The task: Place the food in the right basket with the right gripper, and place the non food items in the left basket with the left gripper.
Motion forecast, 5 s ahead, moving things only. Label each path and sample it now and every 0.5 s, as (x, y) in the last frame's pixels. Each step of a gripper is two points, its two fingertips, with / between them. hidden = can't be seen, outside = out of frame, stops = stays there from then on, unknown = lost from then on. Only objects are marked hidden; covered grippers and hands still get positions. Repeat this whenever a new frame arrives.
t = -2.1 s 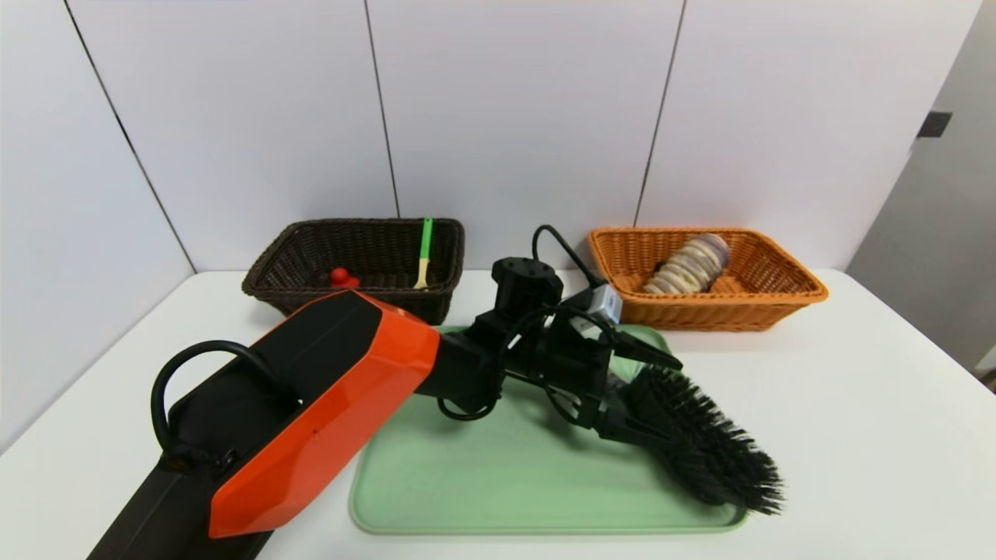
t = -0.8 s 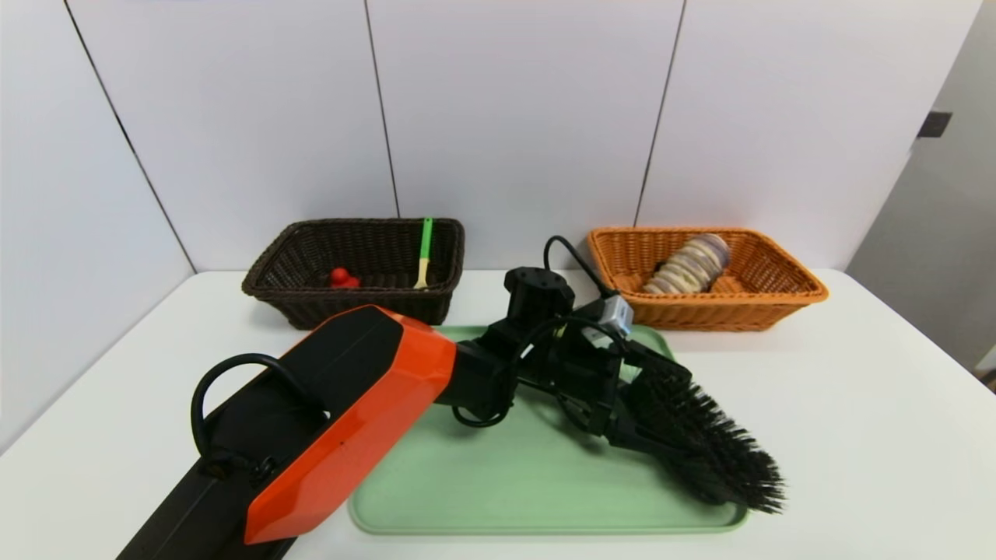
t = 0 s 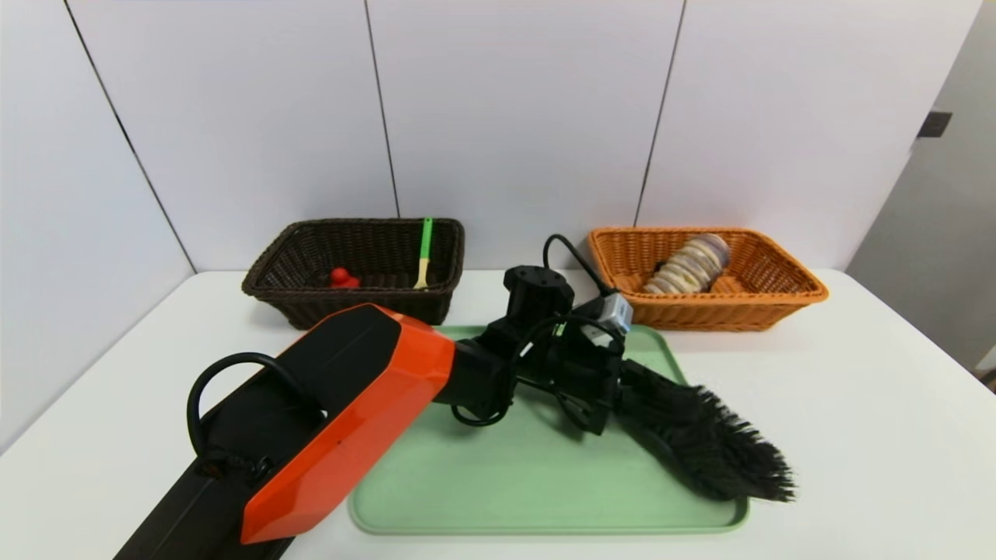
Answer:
black hand broom with green handle: (674, 422) (677, 417) (695, 390) (709, 367) (720, 342) (741, 304) (738, 256) (662, 181) (531, 162) (440, 173) (406, 191)
robot's left gripper: (689, 401)/(690, 416) (690, 400)/(690, 403) (708, 356)/(708, 358) (714, 334)/(714, 337) (723, 308)/(724, 311) (757, 252)/(758, 254) (772, 195)/(774, 197) (673, 115)/(676, 116) (543, 110)/(544, 110) (463, 137)/(464, 137) (412, 153)/(412, 153)

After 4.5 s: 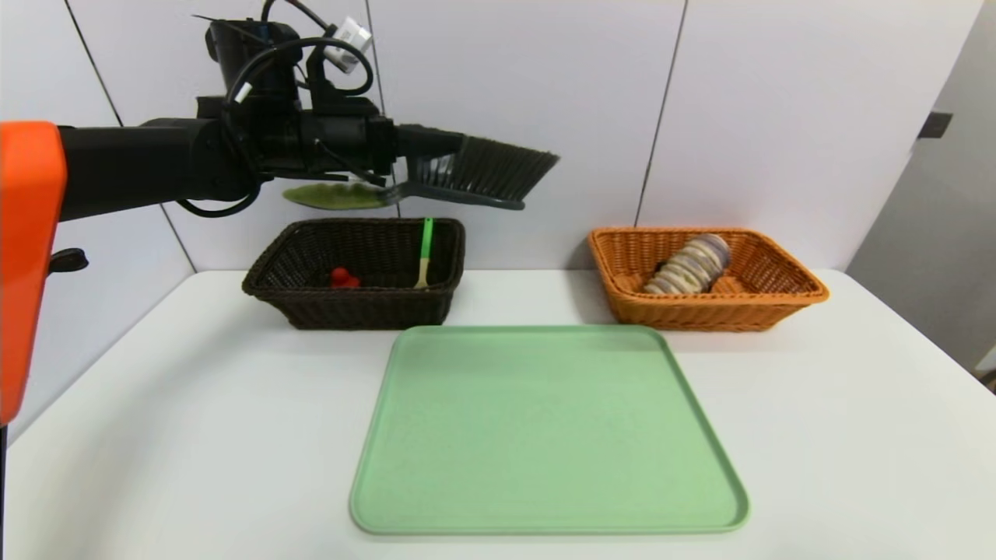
black hand broom with green handle: (434, 174) (404, 192) (373, 211) (360, 224) (359, 234) (356, 264) stops
small utensil with bright green handle: (423, 254) (423, 254) (423, 254) (423, 254) (423, 254) (395, 257) (367, 262) stops
robot's left gripper: (460, 138)/(461, 138) (409, 154)/(410, 154) (387, 174)/(387, 174) (385, 194)/(385, 194) (385, 197)/(385, 198) (383, 200)/(391, 202) (381, 176)/(393, 180) (352, 24)/outside (116, 78)/(208, 54) outside outside

